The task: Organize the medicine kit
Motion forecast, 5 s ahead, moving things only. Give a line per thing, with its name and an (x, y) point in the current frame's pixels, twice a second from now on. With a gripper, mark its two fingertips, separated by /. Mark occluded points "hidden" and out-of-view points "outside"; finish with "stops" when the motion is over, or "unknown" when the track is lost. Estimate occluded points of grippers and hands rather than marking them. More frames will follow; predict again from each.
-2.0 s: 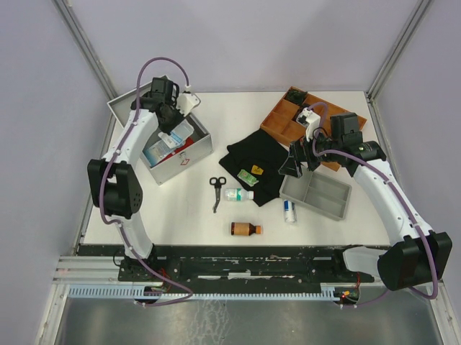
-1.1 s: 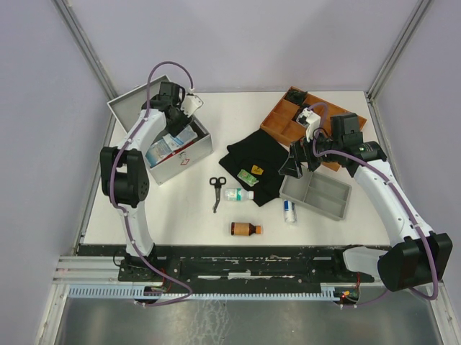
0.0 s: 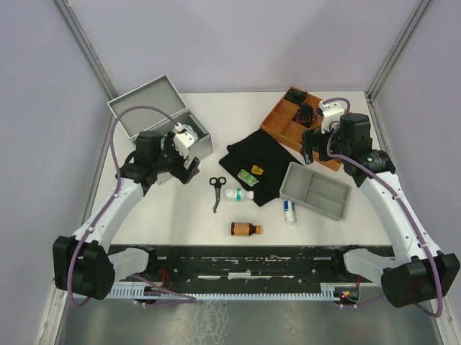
black-handled scissors: (217, 192) (217, 192) (217, 192) (216, 191) (214, 190) (213, 188) (210, 188) (206, 188) stops
robot's left gripper: (183, 153)/(199, 170) (208, 182)/(219, 196) (216, 193)/(223, 203) (216, 193)/(220, 198) (197, 192)/(199, 193) (190, 197)/(191, 199) (188, 200)/(189, 202) (186, 204)/(187, 205) (185, 206)/(186, 208) (185, 205)/(186, 207) (188, 196)/(192, 205)
robot's right gripper: (301, 151)/(325, 142) (300, 158)/(323, 149) (299, 158)/(322, 149) (298, 160)/(320, 150) (281, 166)/(299, 157) (226, 174)/(234, 170) (210, 186)/(217, 184) (204, 189)/(211, 186) (200, 195)/(205, 192) (200, 195)/(202, 194) (205, 189)/(205, 189)

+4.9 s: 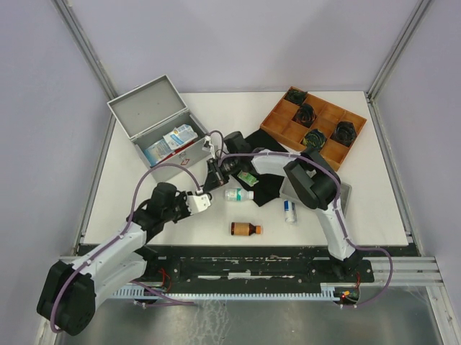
black-handled scissors: (203, 190) (207, 184) (209, 188) (208, 187) (201, 175) (189, 156) (176, 141) (175, 140) (170, 144) (166, 147) (166, 147)
robot's left gripper: (187, 201)/(189, 207) (187, 185)/(193, 199) (193, 179)/(198, 197) (196, 186)/(198, 196) (197, 191)/(197, 193) (183, 170)/(183, 172) (162, 148)/(163, 149) (166, 148)/(167, 150) (162, 146)/(164, 153) (156, 126)/(166, 144) (198, 166)/(205, 189)
robot's right gripper: (204, 192)/(204, 192) (217, 178)/(217, 178) (220, 182)/(220, 182) (218, 181)/(218, 181) (218, 179)/(219, 178) (235, 160)/(239, 159) (251, 167)/(256, 163) (260, 166)/(265, 161) (261, 166)/(266, 161) (262, 165)/(268, 160) (273, 156)/(290, 146)

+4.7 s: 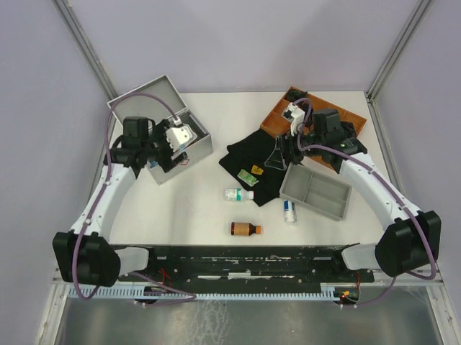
small green packet: (247, 178) (247, 178) (247, 178) (248, 178) (248, 179) (249, 180) (250, 182) (249, 175) (217, 146) (182, 140) (157, 146)
robot's left gripper: (170, 139)/(182, 159) (211, 175)/(216, 199) (232, 169)/(235, 190) (245, 164)/(241, 183) (244, 173)/(240, 184) (243, 177)/(240, 184) (246, 176)/(243, 185) (244, 174)/(242, 180) (214, 147)/(215, 152) (164, 134)/(167, 138) (151, 147)/(155, 151)
robot's right gripper: (266, 163)/(277, 154) (278, 153)/(296, 142) (281, 152)/(300, 141) stops

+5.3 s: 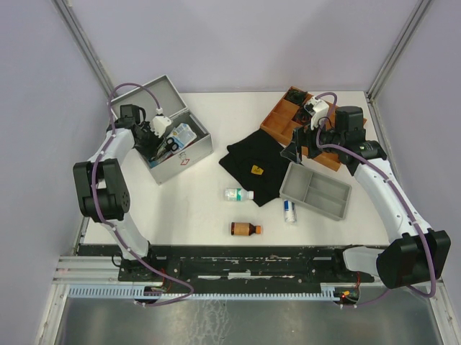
white bandage roll with blue label: (290, 211) (290, 211) (290, 211) (290, 211) (289, 212) (286, 213) (283, 214) (281, 215) (280, 215) (279, 216) (285, 216)
robot's left gripper: (148, 147)/(156, 155) (145, 135)/(159, 147) (148, 136)/(166, 149) (152, 134)/(171, 149) (156, 137)/(174, 153) (156, 137)/(174, 154) (156, 137)/(175, 154) (158, 138)/(176, 154) (159, 139)/(177, 156) stops
robot's right gripper: (282, 152)/(298, 143) (284, 159)/(300, 150) (291, 211)/(299, 193) (290, 231)/(293, 211) (287, 228)/(293, 209) (280, 220)/(290, 203) (277, 222)/(282, 207) (282, 219)/(287, 200) (276, 220)/(286, 202) (276, 220)/(287, 203) (287, 221)/(293, 206)

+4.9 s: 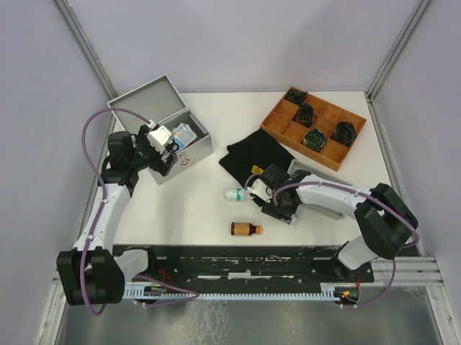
white bandage roll with blue label: (285, 216) hidden (259, 202) (246, 195) (240, 193) (239, 193) (232, 182) (189, 151) (166, 135) (161, 146) (160, 156)
robot's left gripper: (159, 141)/(177, 158) (162, 141)/(179, 159) (189, 158)/(198, 181) (227, 175)/(225, 202) (242, 185)/(238, 204) (241, 190)/(239, 198) (228, 177)/(229, 185) (182, 147)/(186, 153) (158, 131)/(163, 136) (157, 141)/(161, 146) (148, 133)/(160, 145)
robot's right gripper: (285, 220)/(292, 204) (290, 217)/(291, 210) (270, 210)/(271, 205) (251, 198)/(252, 193) (247, 200)/(248, 195) (247, 204)/(248, 193) (251, 198)/(254, 181) (258, 187)/(264, 170) stops

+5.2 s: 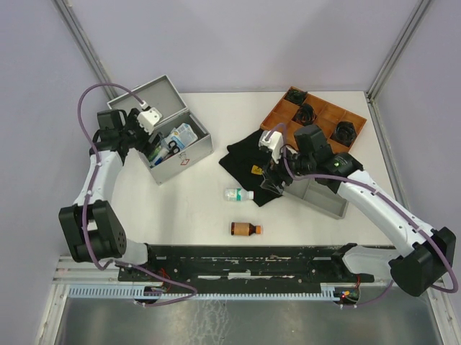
white bandage roll with blue label: (160, 156) (160, 156) (160, 156) (159, 156) (157, 153) (160, 148) (170, 148) (180, 147) stops
grey divided tray: (316, 189) (316, 189) (316, 189) (316, 189) (316, 189) (316, 189) (316, 189) (316, 189) (310, 195) (297, 206) (280, 208)
white bottle with green label: (238, 195) (238, 195) (238, 195) (238, 195) (238, 195) (238, 195) (238, 195) (238, 195) (238, 195) (238, 195) (226, 194)
brown bottle with orange cap: (246, 229) (246, 229) (246, 229) (246, 229) (246, 229) (246, 229) (246, 229) (246, 229) (246, 229) (246, 229) (231, 231)
robot's left gripper: (145, 128)/(160, 143) (149, 130)/(164, 144) (151, 140)/(164, 153) (156, 150)/(162, 156) (156, 144)/(157, 146) (158, 138)/(158, 138) (169, 131)/(169, 131) (179, 140)/(179, 140) stops
robot's right gripper: (261, 185)/(269, 167) (272, 176)/(283, 161) (272, 177)/(283, 163) (272, 178)/(283, 164) (272, 179)/(283, 165) (272, 179)/(283, 165) (282, 180)/(293, 167) (288, 205)/(293, 193) (284, 209)/(285, 208) (273, 230)/(273, 229) (254, 230)/(253, 229)

